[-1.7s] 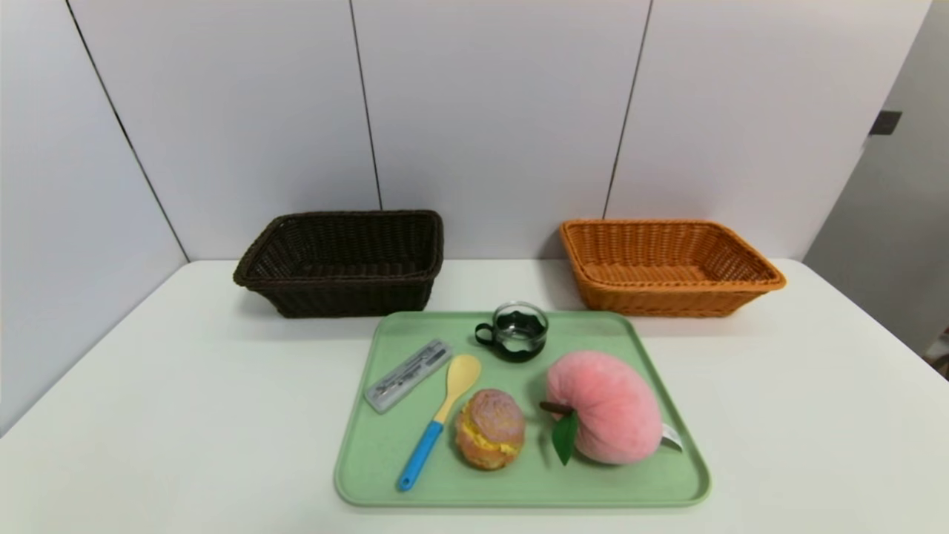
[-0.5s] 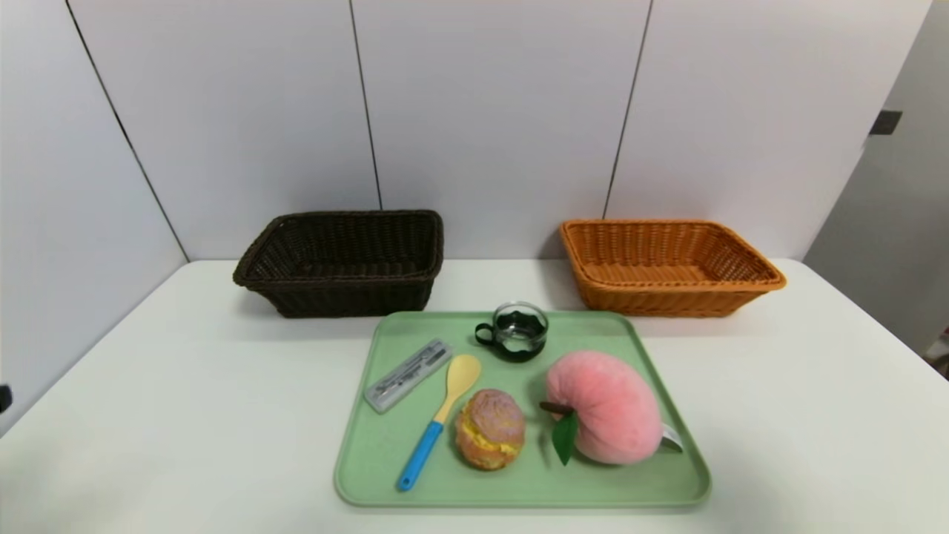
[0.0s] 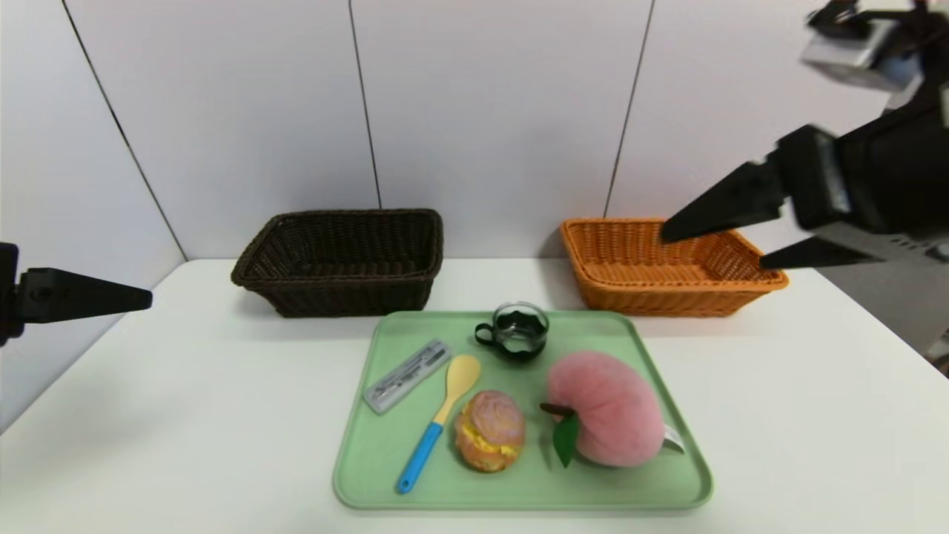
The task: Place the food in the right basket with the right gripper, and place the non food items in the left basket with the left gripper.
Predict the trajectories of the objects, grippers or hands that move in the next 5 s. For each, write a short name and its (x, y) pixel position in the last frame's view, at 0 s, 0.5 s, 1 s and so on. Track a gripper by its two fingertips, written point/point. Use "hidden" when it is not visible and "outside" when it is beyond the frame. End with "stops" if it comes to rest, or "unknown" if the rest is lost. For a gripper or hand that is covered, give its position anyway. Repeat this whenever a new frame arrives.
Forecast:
cream puff bun: (489, 429) (489, 429) (489, 429) (489, 429) (489, 429) (491, 425) (500, 397) (565, 259) (674, 194) (667, 235) (665, 252)
robot's left gripper: (47, 296)/(146, 295) (128, 333)/(218, 337) (138, 363)/(235, 364) (136, 365)/(232, 368) (137, 376)/(233, 381) (125, 391)/(221, 398) (119, 396)/(215, 403) (114, 406)/(210, 414) (117, 392)/(212, 401) (112, 394)/(207, 407) (107, 394)/(203, 406)
robot's right gripper: (670, 242)/(763, 263) (495, 421)/(605, 402) (439, 441)/(541, 421) (446, 444)/(536, 429) (452, 439)/(538, 427) (466, 442)/(519, 434) (474, 416)/(515, 411) (549, 237)/(586, 247) (661, 190)/(689, 206) (653, 235)/(680, 249) (646, 242)/(688, 265)

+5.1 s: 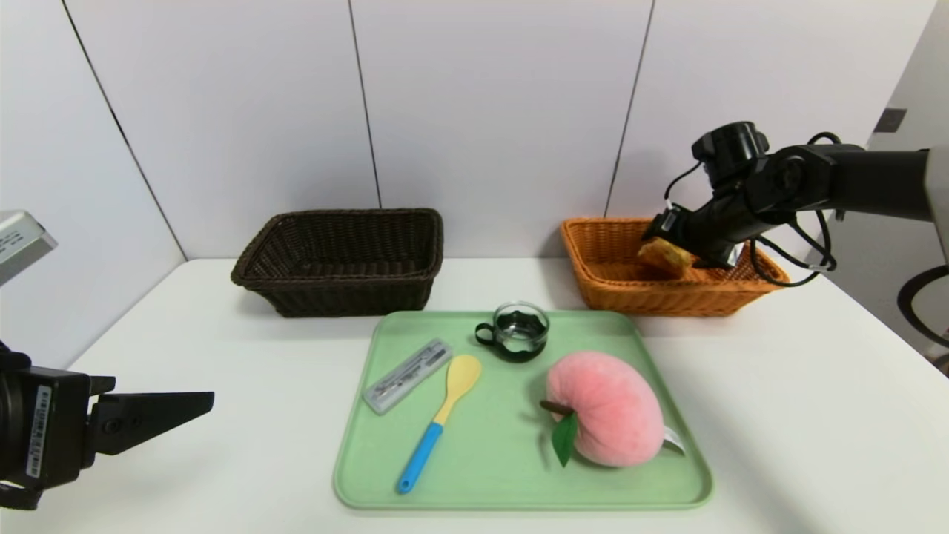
pink plush peach: (603, 408) (603, 408) (603, 408) (603, 408) (603, 408) (603, 408) (603, 408) (607, 415) (610, 418) (606, 414) (610, 362)
robot's left gripper: (113, 383)/(209, 394) (112, 371)/(206, 379) (104, 370)/(198, 379) (83, 374)/(177, 384) (80, 382)/(174, 393) (73, 400)/(166, 414) (68, 406)/(160, 421) (74, 410)/(164, 427) (70, 415)/(161, 433) (72, 421)/(163, 439) (74, 424)/(165, 443)
robot's right gripper: (651, 240)/(697, 263) (662, 198)/(717, 227) (669, 155)/(737, 188) (641, 213)/(728, 237) (663, 346)/(764, 344) (614, 379)/(712, 392) (586, 395)/(680, 417) (560, 402)/(648, 426) (554, 422)/(639, 443) (572, 427)/(620, 439) (583, 391)/(621, 402)

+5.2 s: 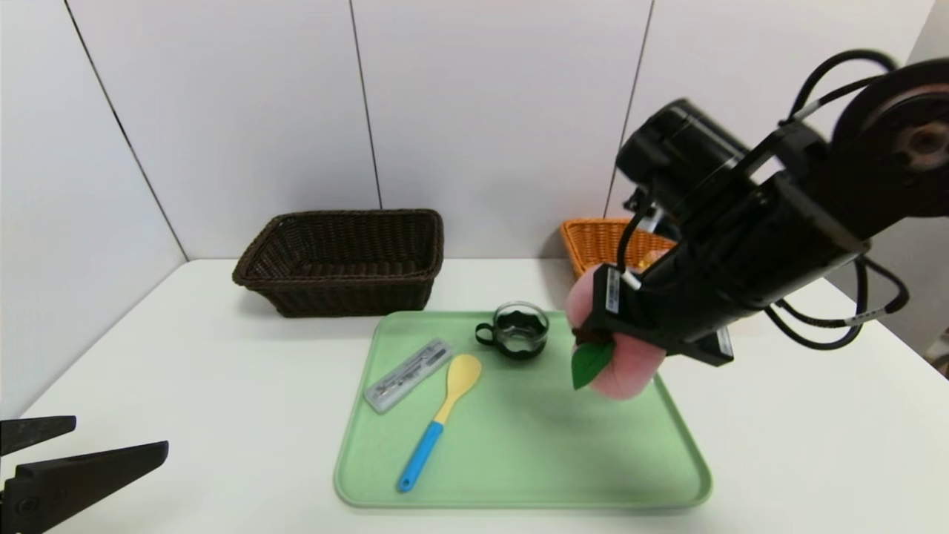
pink plush peach: (614, 332) (624, 293) (634, 254) (643, 219) (642, 228) (640, 237) (619, 256) stops
robot's left gripper: (75, 424)/(165, 442) (74, 423)/(165, 442) (72, 423)/(162, 442) (66, 435)/(156, 456) (59, 446)/(148, 469) (55, 445)/(144, 468) (52, 446)/(141, 468) (84, 388)/(166, 403) (72, 373)/(171, 389) (132, 317)/(225, 333) (321, 244)/(410, 248)
robot's right gripper: (587, 349)/(626, 361) (644, 170)/(675, 189) (632, 192)/(657, 208) (624, 220)/(656, 239) (617, 224)/(663, 251) (616, 226)/(668, 256) (618, 223)/(672, 254) (631, 207)/(691, 240) (676, 220)/(758, 257) (745, 270)/(854, 316) (800, 328)/(925, 379)

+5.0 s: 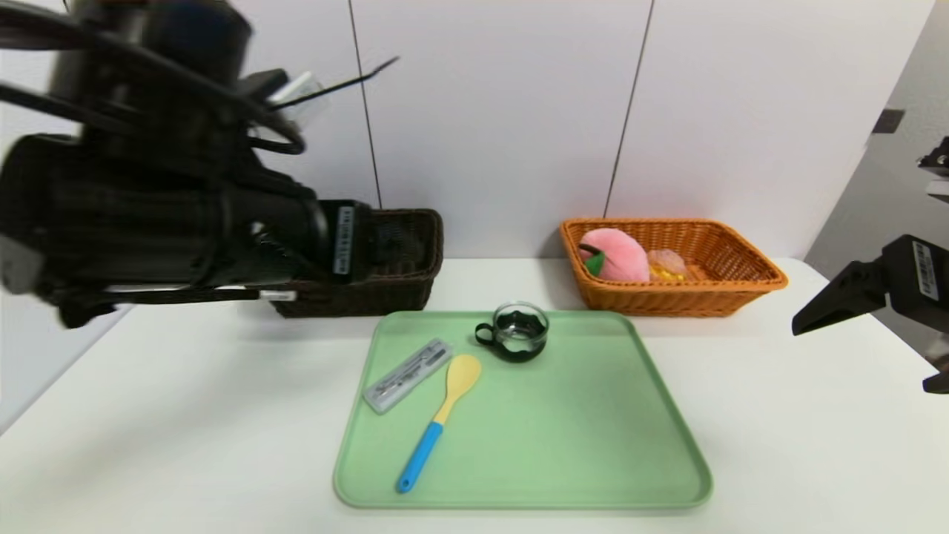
robot's left gripper: (321, 244)/(410, 248) (464, 283)/(554, 285) (485, 339)/(567, 351) (478, 334)/(557, 346) (474, 294)/(547, 303) (470, 293)/(537, 302) (467, 300)/(533, 311) (467, 306)/(531, 316) (465, 308)/(527, 318) (466, 312)/(529, 323) (465, 319)/(527, 331)
robot's right gripper: (800, 328)/(925, 379) (833, 375)/outside (876, 427)/outside (876, 436)/outside (882, 446)/outside (894, 459)/outside (900, 471)/outside stops

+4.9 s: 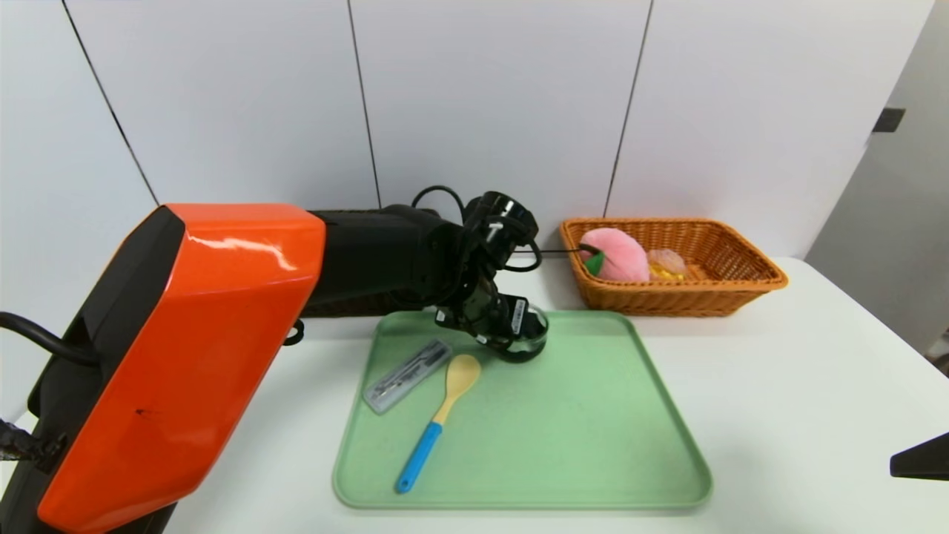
glass cup with black handle: (516, 332) (516, 328) (517, 324) (517, 316) (507, 253) (432, 228) (347, 210) (323, 229) (324, 247) (335, 260) (337, 261)
robot's left gripper: (466, 319)/(528, 330) (479, 323)/(511, 328) (493, 324)/(496, 324) (496, 307)/(499, 308) (482, 249)/(486, 249) (365, 177)/(369, 176) (302, 186)/(305, 186) (301, 232)/(304, 231) (305, 248)/(308, 248) (300, 252)/(316, 249) (289, 220)/(332, 214)
robot's right gripper: (901, 473)/outside (901, 474)/outside (901, 475)/outside (910, 481)/outside stops

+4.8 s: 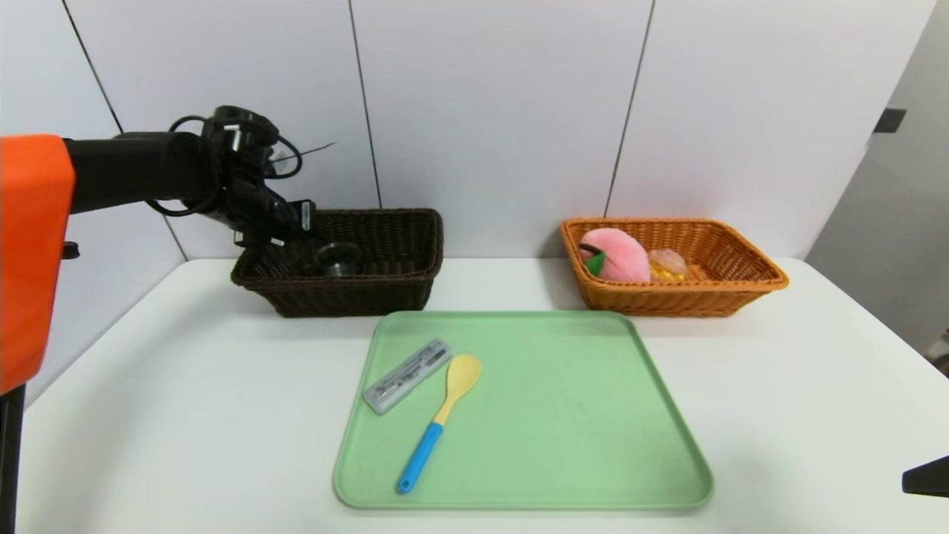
robot's left gripper: (291, 244)/(324, 238) (288, 181)/(348, 174) (222, 228)/(305, 228) (170, 292)/(257, 309) (233, 342)/(318, 380) (373, 322)/(443, 365) (375, 329)/(429, 375) (370, 332)/(410, 377) (380, 340)/(416, 384) (383, 345)/(419, 388) (385, 349)/(420, 391)
robot's right gripper: (913, 489)/outside (908, 469)/outside (926, 420)/outside (921, 412)/outside (919, 421)/outside (913, 423)/outside (900, 399)/outside (895, 381)/outside (894, 377)/outside (872, 357)/outside (865, 365)/outside

